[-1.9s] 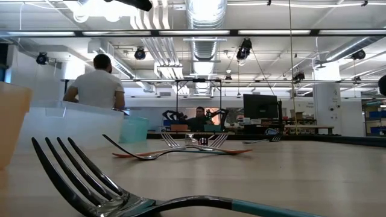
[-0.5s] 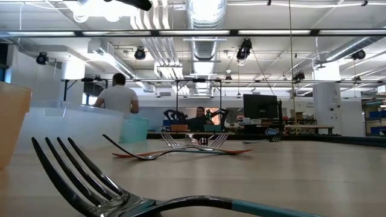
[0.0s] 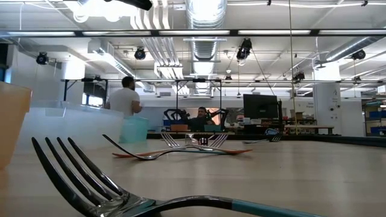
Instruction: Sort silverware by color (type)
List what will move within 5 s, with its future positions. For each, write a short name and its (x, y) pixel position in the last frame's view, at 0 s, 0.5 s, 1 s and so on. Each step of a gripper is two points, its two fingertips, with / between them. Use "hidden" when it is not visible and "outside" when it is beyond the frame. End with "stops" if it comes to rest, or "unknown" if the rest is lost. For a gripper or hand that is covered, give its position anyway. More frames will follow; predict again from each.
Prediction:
gold fork: hidden hidden hidden (210, 40) (177, 43) (158, 41) (185, 36) (199, 44) (213, 51) (221, 55) (216, 52)
robot's left gripper: (150, 6)/(148, 2) (150, 7)/(148, 2) (149, 8)/(147, 4) (146, 0)/outside outside outside (120, 6)/(124, 6) (143, 37)/(145, 36) (177, 51)/(179, 49) (176, 45)/(178, 40) (175, 42)/(179, 35)
robot's right gripper: outside outside outside (246, 41)/(246, 41) (157, 40)/(157, 40) (160, 46)/(160, 46) (185, 30)/(185, 30) (209, 37)/(209, 37) (219, 55)/(219, 55) (220, 57)/(220, 57) (216, 49)/(216, 49)

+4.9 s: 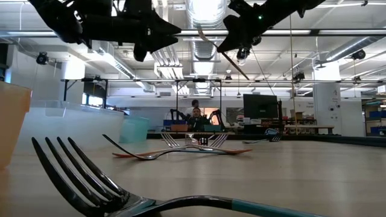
gold fork: (221, 52) (198, 55) (197, 54) (195, 54) (193, 51) (157, 53) (89, 54) hidden hidden hidden hidden
robot's left gripper: (177, 40)/(180, 32) (177, 41)/(182, 34) (185, 42)/(191, 35) (189, 43)/(193, 40) (191, 41)/(191, 41) (179, 46)/(179, 46) (96, 43)/(96, 43) (58, 69)/(58, 68) (77, 63)/(76, 62) (100, 44)/(100, 43) (100, 31)/(99, 29)
robot's right gripper: (218, 51)/(218, 51) (197, 53)/(197, 53) (192, 51)/(192, 51) (191, 50)/(192, 50) (191, 50)/(192, 50) (211, 55)/(214, 55) (239, 81)/(241, 81) (253, 107)/(254, 110) (351, 111)/(344, 117) outside outside

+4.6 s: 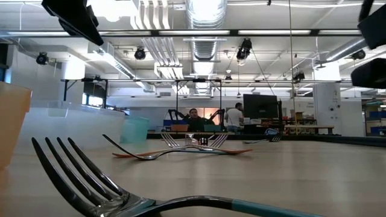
gold fork: hidden hidden hidden (344, 75) (287, 52) (251, 43) (248, 53) (252, 51) (245, 52) (237, 50) (233, 50)
robot's left gripper: (101, 43)/(100, 42) (100, 29)/(99, 27) (101, 32)/(99, 31) (131, 29)/(131, 28) outside (219, 24)/(219, 23) (232, 56)/(233, 55) (234, 61)/(235, 60) (228, 56)/(233, 53) (226, 42)/(231, 38) (225, 39)/(228, 36)
robot's right gripper: outside outside outside (360, 90)/(359, 90) (269, 44)/(269, 44) (254, 52)/(254, 52) (251, 60)/(251, 60) (255, 54)/(255, 54) (250, 63)/(250, 63) (238, 53)/(238, 53) (234, 52)/(235, 52)

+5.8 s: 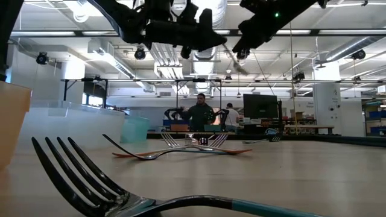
gold fork: (229, 53) (175, 55) (98, 54) (60, 66) (50, 84) (39, 83) (51, 90) hidden hidden hidden hidden
robot's left gripper: (222, 42)/(222, 42) (186, 56)/(186, 56) (101, 38)/(101, 38) (61, 68)/(60, 68) (55, 84)/(55, 84) (35, 78)/(35, 78) (76, 87)/(75, 87) (49, 113)/(49, 113) (55, 111)/(53, 111) (98, 87)/(93, 82) (143, 37)/(136, 27)
robot's right gripper: (233, 51)/(234, 51) (251, 66)/(252, 65) (270, 80)/(271, 79) (270, 80)/(271, 79) (280, 87)/(280, 87) (316, 106)/(316, 107) (320, 112)/(320, 113) (319, 111)/(319, 113) (319, 111)/(319, 113) (346, 97)/(346, 101) outside

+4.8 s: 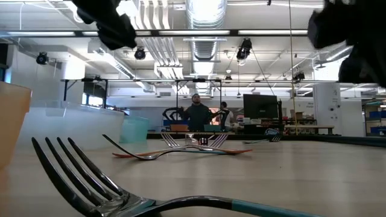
silver fork with gold handle: hidden hidden hidden hidden hidden hidden hidden (346, 43) (208, 51) (195, 77) (190, 69)
robot's left gripper: (134, 45)/(128, 36) (144, 37)/(136, 26) (141, 0)/outside outside (140, 2)/outside (139, 3)/outside outside outside (115, 41)/(116, 41) (113, 23)/(110, 17) (113, 19)/(112, 15)
robot's right gripper: outside outside outside outside outside outside outside (340, 51)/(340, 51) (206, 53)/(206, 53) (193, 75)/(193, 75) (180, 61)/(180, 61)

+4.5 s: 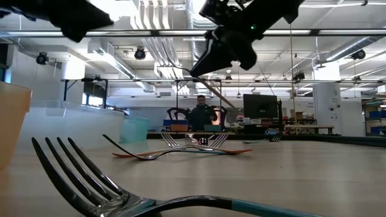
silver fork with gold handle: (195, 77) (190, 69) (184, 61) (174, 55) (163, 49) (151, 43) (148, 44) (145, 49) (133, 65) (115, 72) (73, 59)
robot's left gripper: (113, 23)/(110, 17) (113, 19)/(112, 15) (121, 32)/(121, 26) (129, 31)/(129, 21) (135, 31)/(138, 23) (135, 31)/(140, 24) (135, 28)/(141, 21) (137, 25)/(138, 25) (134, 25)/(134, 24) (122, 63)/(122, 63) (90, 41)/(90, 41)
robot's right gripper: (193, 75)/(193, 75) (180, 61)/(180, 61) (179, 59)/(179, 59) (172, 43)/(172, 43) (163, 46)/(163, 46) (148, 38)/(148, 38) (144, 37)/(144, 37) (144, 39)/(144, 38) (147, 38)/(149, 38) (197, 68)/(198, 68) (209, 77)/(210, 76)

